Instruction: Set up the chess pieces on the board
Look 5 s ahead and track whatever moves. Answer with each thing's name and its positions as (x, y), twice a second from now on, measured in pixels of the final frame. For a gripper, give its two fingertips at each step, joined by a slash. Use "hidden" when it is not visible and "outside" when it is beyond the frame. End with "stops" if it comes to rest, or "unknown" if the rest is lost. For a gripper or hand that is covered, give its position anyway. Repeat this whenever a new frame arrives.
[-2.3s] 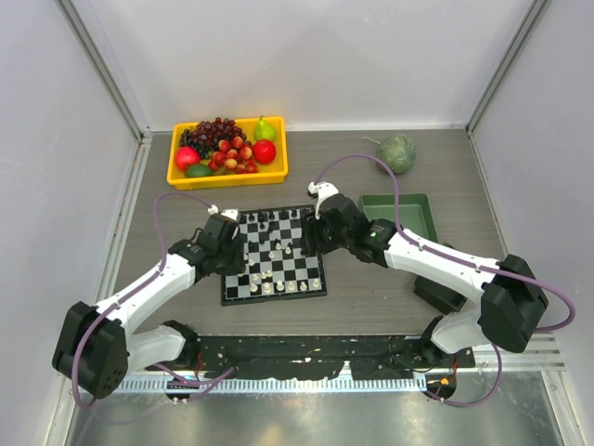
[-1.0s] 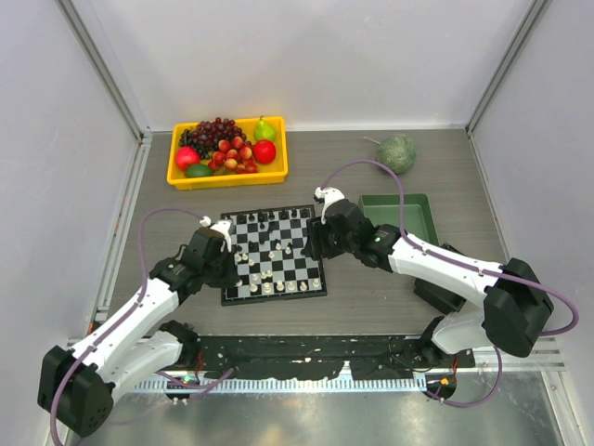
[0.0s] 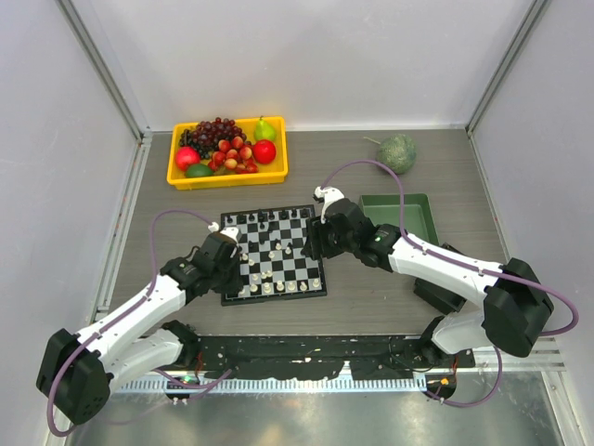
robot's left gripper: (240, 286)/(242, 286) (240, 286)/(245, 286) (234, 281)/(247, 281) (246, 279)/(257, 280) (251, 280)/(259, 281) (253, 283)/(259, 284) (245, 268)/(259, 269) (225, 253)/(244, 254) (227, 253)/(242, 253) stops

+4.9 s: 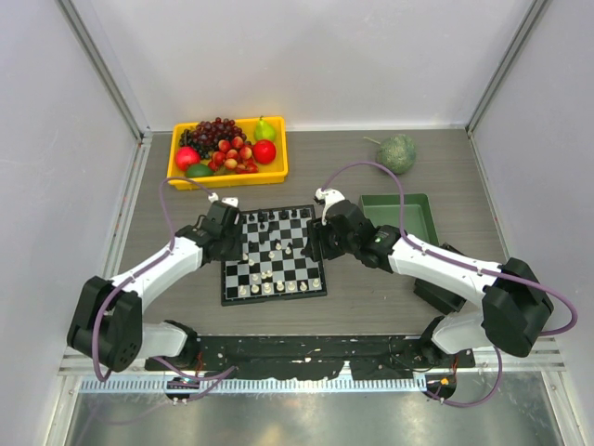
robot's left gripper: (230, 254)/(240, 254) (234, 250)/(242, 250) (235, 251)/(241, 251) (235, 251)/(240, 251) (234, 251)/(241, 251) (234, 252)/(241, 252) (235, 254)/(239, 254) (229, 261)/(232, 261) (225, 281)/(228, 280) (232, 285)/(235, 285) (232, 286)/(235, 286)

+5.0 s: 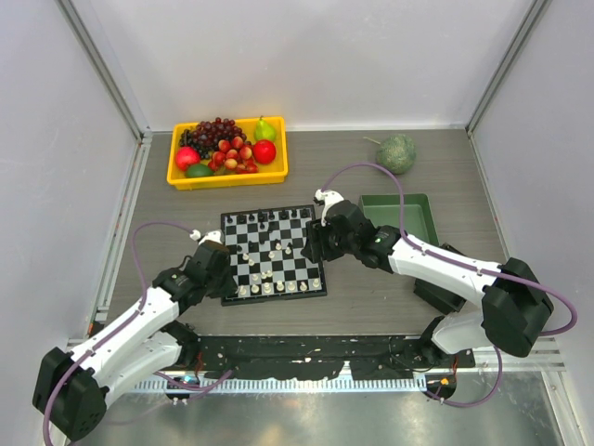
robot's left gripper: (232, 287)/(235, 286) (229, 289)/(232, 289) (218, 289)/(237, 286) (195, 265)/(229, 261) stops
robot's right gripper: (304, 253)/(319, 248) (304, 253)/(319, 248) (304, 253)/(319, 248) (295, 250)/(309, 245) (283, 247)/(293, 243) (286, 246)/(292, 244) (285, 248)/(291, 246) (287, 249)/(289, 249) (294, 256)/(296, 255) (305, 265)/(307, 264) (309, 267)/(311, 266)

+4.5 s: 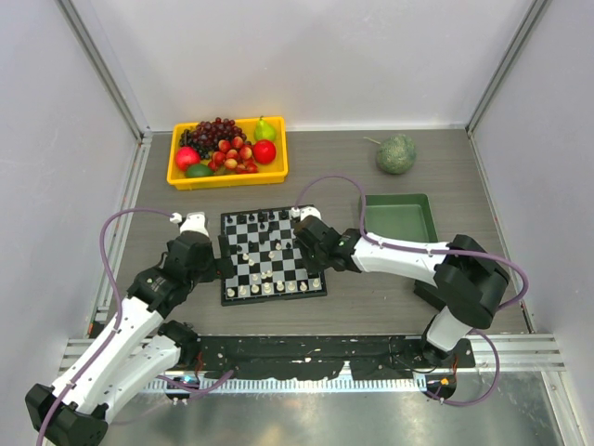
robot's right gripper: (306, 266)/(308, 265) (309, 267)/(311, 266) (313, 270)/(315, 269) (309, 271)/(317, 267) (282, 245)/(292, 241) (275, 246)/(282, 242) (274, 246)/(280, 243) (275, 246)/(279, 244) (279, 247)/(282, 246) (291, 259)/(293, 258) (295, 265)/(298, 264)

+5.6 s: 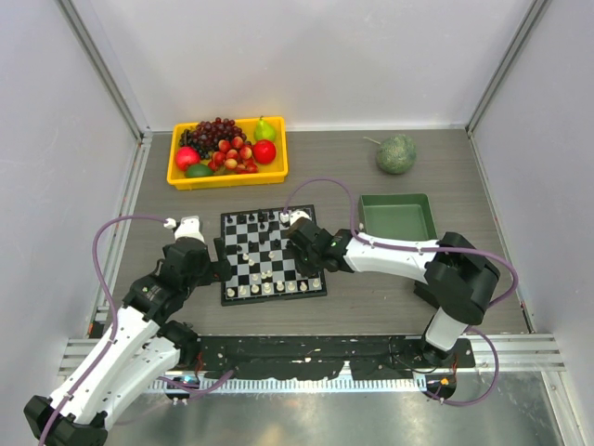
robot's left gripper: (195, 268)/(229, 263) (196, 267)/(229, 263) (196, 266)/(229, 262) (187, 206)/(221, 195) (169, 232)/(202, 219) stops
robot's right gripper: (299, 270)/(301, 269) (300, 271)/(302, 269) (298, 271)/(304, 268) (268, 238)/(276, 234) (266, 251)/(274, 247) (265, 252)/(272, 247) (269, 253)/(271, 252) (280, 259)/(282, 258) (285, 268)/(287, 267) (286, 272)/(288, 271) (287, 272)/(289, 271)

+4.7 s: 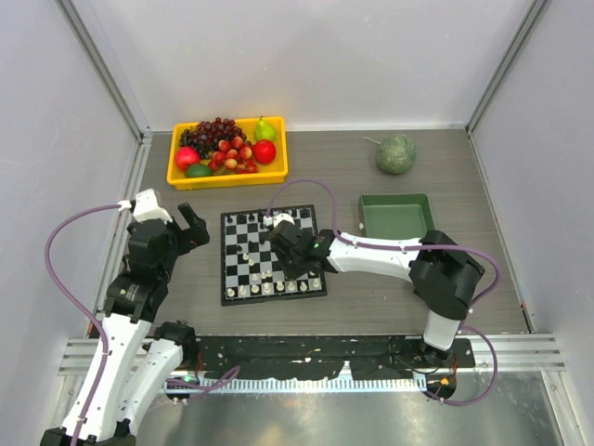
robot's right gripper: (286, 273)/(288, 272) (286, 273)/(290, 270) (278, 268)/(287, 263) (268, 272)/(277, 266) (268, 274)/(275, 269) (271, 273)/(273, 271) (276, 276)/(279, 274) (276, 277)/(281, 274) (264, 267)/(272, 262) (259, 272)/(267, 267) (261, 272)/(264, 270)

